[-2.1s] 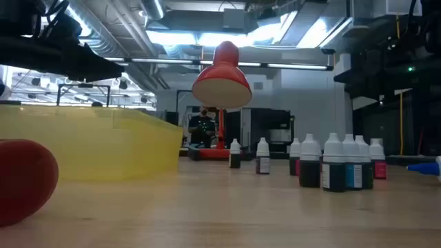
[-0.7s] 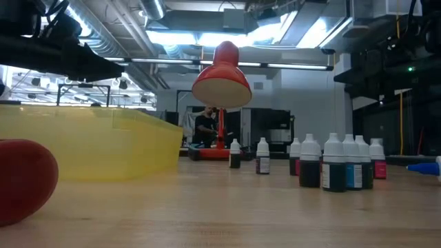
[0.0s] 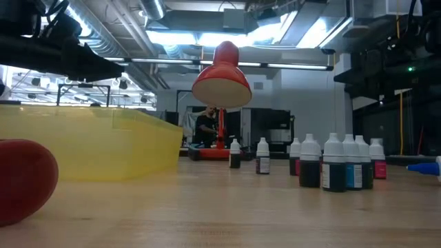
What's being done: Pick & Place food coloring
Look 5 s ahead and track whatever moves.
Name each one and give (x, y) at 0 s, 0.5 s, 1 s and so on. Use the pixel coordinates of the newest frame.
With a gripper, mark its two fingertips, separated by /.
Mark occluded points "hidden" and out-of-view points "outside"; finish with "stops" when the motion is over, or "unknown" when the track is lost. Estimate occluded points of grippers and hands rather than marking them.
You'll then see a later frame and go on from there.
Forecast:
robot's right gripper: (331, 73)/(341, 84) (331, 73)/(341, 84) (331, 73)/(341, 84) (331, 73)/(341, 84) (334, 68)/(347, 86) (325, 56)/(347, 71) (300, 71)/(327, 78) (290, 109)/(319, 112) (298, 140)/(329, 141) (296, 154)/(326, 155) (304, 155)/(323, 155)

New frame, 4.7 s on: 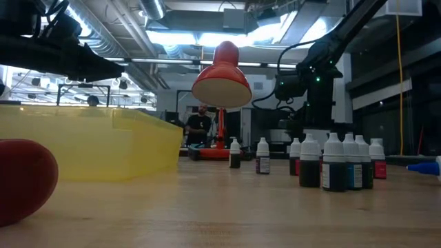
robot's left gripper: (121, 74)/(124, 69) (121, 74)/(124, 69) (121, 74)/(124, 69) (121, 74)/(124, 69) (121, 74)/(124, 69) (121, 73)/(124, 69) (120, 82)/(125, 63) (125, 57)/(117, 26) outside outside outside
robot's right gripper: (299, 154)/(326, 155) (309, 155)/(321, 155) (305, 140)/(315, 140) (270, 56)/(277, 59) outside outside outside outside outside outside outside

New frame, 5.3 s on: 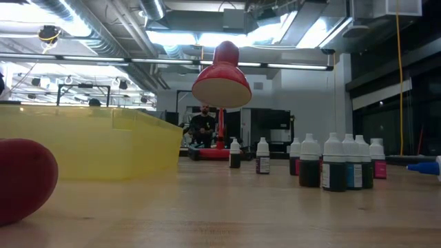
white bottle with red cap: hidden hidden hidden hidden hidden hidden (117, 90) (116, 97) (113, 109) (111, 122) (110, 127)
robot's left gripper: outside outside outside outside outside (134, 5)/outside (122, 60)/(123, 56) (109, 97)/(111, 94) (104, 116)/(107, 115) (107, 113)/(110, 110) (110, 95)/(117, 88)

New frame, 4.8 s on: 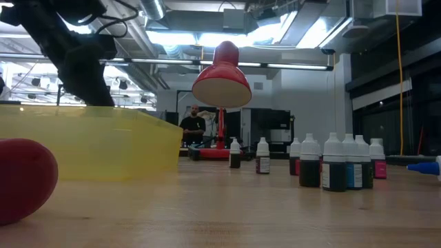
robot's left gripper: (109, 109)/(114, 105) (104, 67)/(113, 56) (78, 42)/(90, 30) (60, 35)/(76, 21) (43, 14)/outside outside outside outside stops
robot's right gripper: outside outside outside outside outside outside outside outside outside outside/(408, 5) outside

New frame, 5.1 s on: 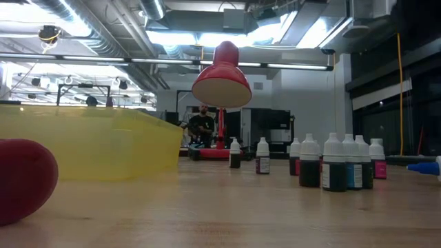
white bottle with blue cap: (433, 169) (433, 169) (433, 169) (430, 157) (394, 89) (346, 7) hidden hidden hidden hidden hidden
robot's right gripper: outside outside outside outside outside outside/(334, 1) outside outside outside stops

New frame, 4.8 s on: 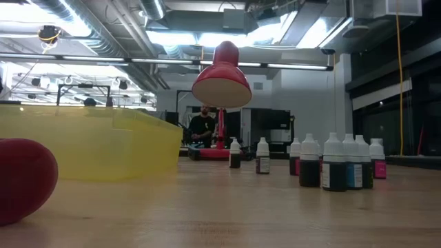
white bottle with blue cap: hidden hidden hidden hidden hidden hidden (158, 72) (152, 93) (142, 124) (136, 128) (134, 128)
robot's left gripper: outside outside outside outside outside (177, 11)/(178, 6) (164, 40)/(166, 37) (152, 89)/(154, 87) (143, 114)/(144, 112) (140, 120)/(142, 119) (138, 115)/(142, 112)

